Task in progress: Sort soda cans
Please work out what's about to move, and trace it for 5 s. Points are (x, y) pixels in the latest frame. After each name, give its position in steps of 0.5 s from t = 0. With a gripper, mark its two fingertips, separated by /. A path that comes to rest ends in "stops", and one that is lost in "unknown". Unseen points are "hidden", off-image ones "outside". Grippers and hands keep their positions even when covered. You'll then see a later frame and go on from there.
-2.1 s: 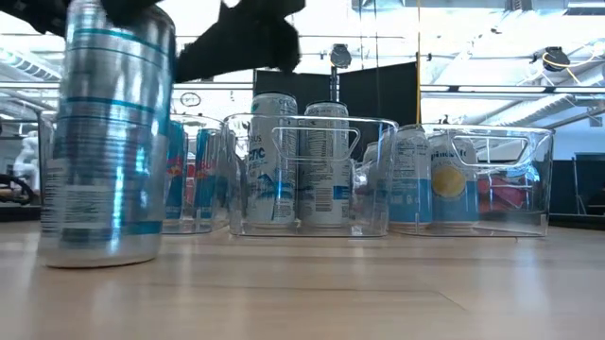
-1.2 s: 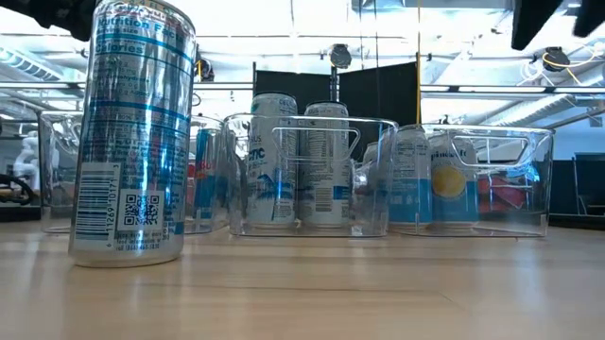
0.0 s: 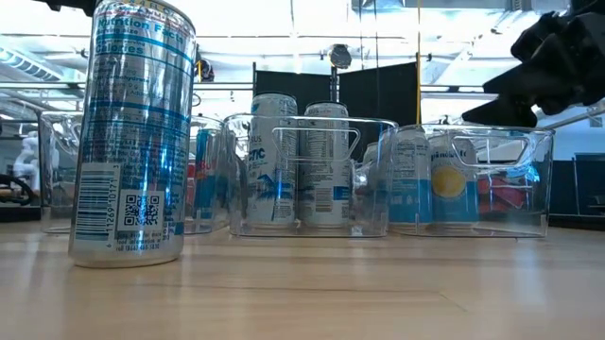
robot's left gripper: (171, 10)/outside (171, 14)/outside (181, 15)/outside outside outside outside outside outside (188, 24)/outside (195, 58)/(141, 3) (196, 60)/(144, 7)
robot's right gripper: (480, 90)/(461, 116) (502, 71)/(471, 103) stops

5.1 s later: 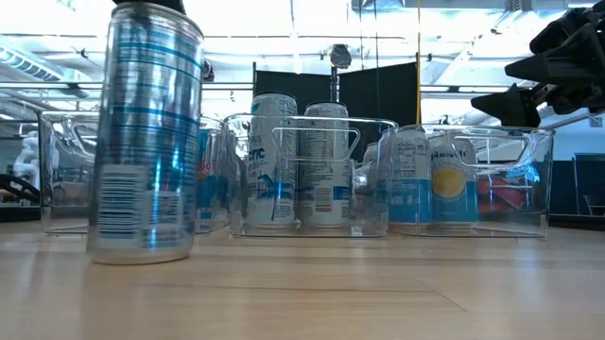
silver and blue slim can: (148, 135) (157, 135) (156, 135) (154, 135) (140, 102) (189, 4) (188, 78) (194, 154) (210, 159) stops
robot's left gripper: (194, 65)/(144, 17) (196, 63)/(154, 13) (194, 91)/(159, 45) (189, 130)/(152, 100) (187, 98)/(161, 61) outside (182, 93)/(184, 78) (203, 137)/(205, 133) (219, 143)/(226, 141) (210, 148)/(220, 143) (216, 143)/(227, 137)

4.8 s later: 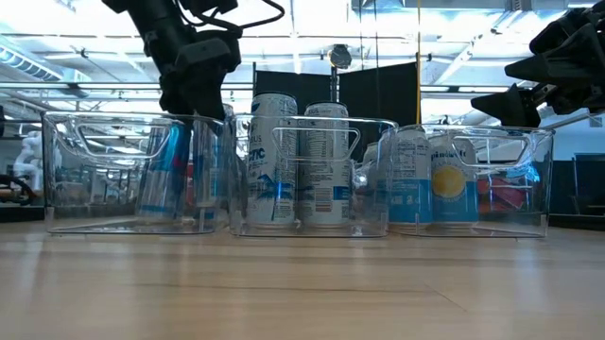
silver and blue slim can: (212, 157) (212, 157) (209, 162) (206, 167) (203, 173) stops
robot's left gripper: (215, 144)/(225, 138) (214, 144)/(226, 137) (212, 144)/(223, 139) (212, 144)/(224, 139) (209, 146)/(221, 138) (206, 107)/(220, 88) (194, 47)/(198, 9) (185, 43)/(182, 11) (162, 67)/(148, 35) (164, 61)/(138, 28) (159, 74)/(135, 43)

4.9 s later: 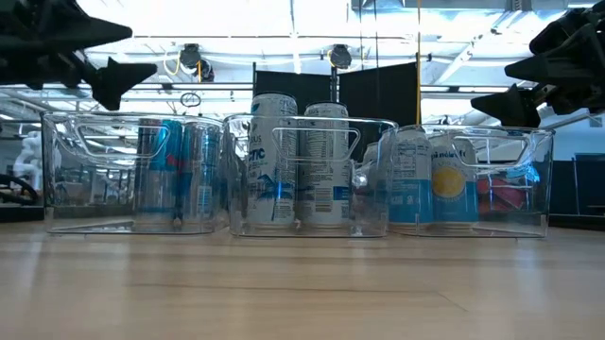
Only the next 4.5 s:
robot's left gripper: (157, 68)/(132, 35) (164, 92)/(148, 67) (168, 102)/(158, 83) (169, 105)/(161, 87) stops

